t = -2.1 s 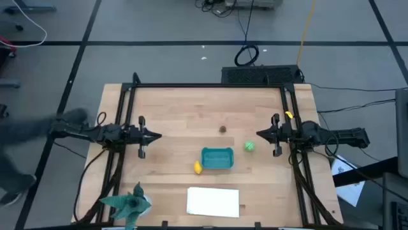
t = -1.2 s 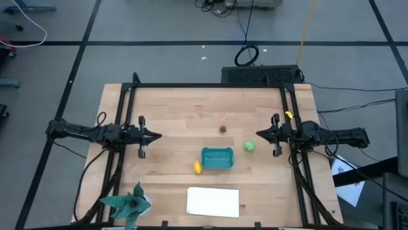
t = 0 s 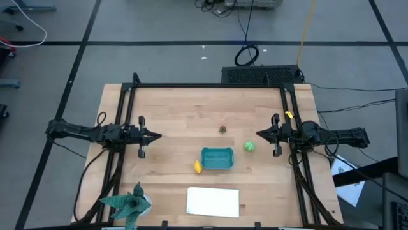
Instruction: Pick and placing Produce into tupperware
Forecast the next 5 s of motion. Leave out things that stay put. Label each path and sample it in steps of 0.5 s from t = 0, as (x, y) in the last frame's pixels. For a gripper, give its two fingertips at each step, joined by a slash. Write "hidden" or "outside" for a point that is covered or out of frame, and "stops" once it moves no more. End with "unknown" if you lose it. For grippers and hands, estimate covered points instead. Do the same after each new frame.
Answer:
robot's left gripper: (162, 136)/(162, 137) (162, 136)/(162, 137) (162, 136)/(162, 137) (162, 136)/(162, 137) (162, 136)/(162, 137) (162, 135)/(162, 136) (161, 134)/(161, 135) (160, 133)/(160, 134) (157, 130)/(157, 131) (158, 125)/(158, 126) (170, 119)/(170, 121)

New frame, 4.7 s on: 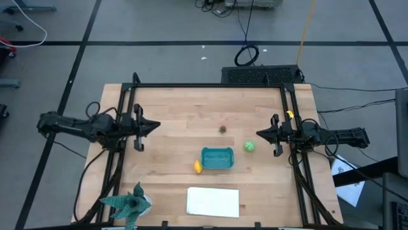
robot's left gripper: (162, 123)/(162, 125) (176, 118)/(176, 119) (190, 118)/(190, 119) (200, 121)/(200, 122) (202, 126)/(202, 128) (198, 137)/(198, 139) (191, 143)/(191, 144) (192, 146)/(192, 147) (191, 145)/(190, 155) (190, 142)/(191, 156) (196, 148)/(196, 163)

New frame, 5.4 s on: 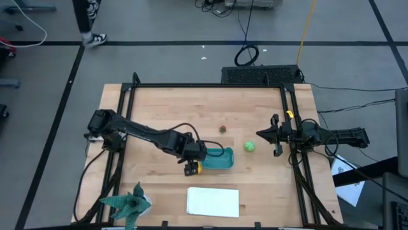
robot's left gripper: (195, 150)/(197, 164) (196, 158)/(197, 172) (197, 160)/(198, 173) (198, 158)/(199, 171) (198, 158)/(199, 171) (200, 160)/(200, 173) (200, 162)/(199, 175) (200, 165)/(199, 173) (198, 162)/(197, 172) (196, 159)/(195, 166) (196, 155)/(195, 168)

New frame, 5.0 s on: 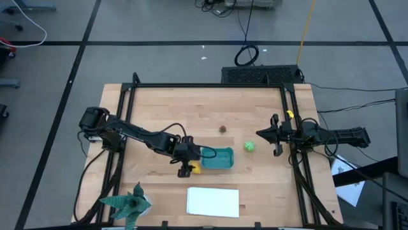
robot's left gripper: (196, 155)/(195, 168) (196, 156)/(194, 170) (195, 156)/(194, 170) (198, 157)/(196, 171) (196, 155)/(198, 168) (195, 158)/(197, 171) (195, 160)/(193, 175) (198, 159)/(200, 173) stops

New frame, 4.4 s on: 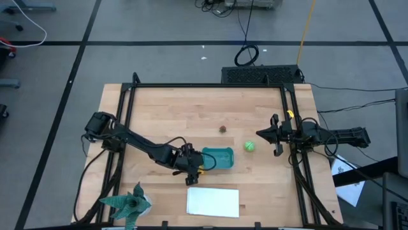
yellow lemon: (199, 169) (199, 170) (200, 171) (199, 171) (197, 170) (195, 164) (193, 154) (190, 146) (191, 142) (195, 139) (202, 135)
robot's left gripper: (200, 159)/(201, 173) (200, 161)/(202, 175) (201, 163)/(201, 176) (201, 166)/(201, 174) (199, 165)/(199, 174) (197, 159)/(197, 168) (196, 149)/(195, 158) (192, 141)/(191, 151) (192, 138)/(192, 148) (198, 135)/(198, 145) (204, 129)/(204, 139)

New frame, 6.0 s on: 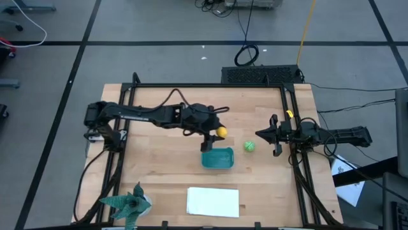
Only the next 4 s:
yellow lemon: (221, 132) (219, 135) (216, 138) (215, 142) (219, 144) (209, 148) (215, 142) (213, 148) (213, 153)
robot's left gripper: (226, 128)/(225, 138) (222, 130)/(221, 140) (218, 135)/(217, 145) (214, 142)/(214, 151) (220, 143)/(220, 151) (211, 146)/(208, 154) (218, 140)/(214, 149) (217, 147)/(211, 155) (216, 152)/(211, 159)

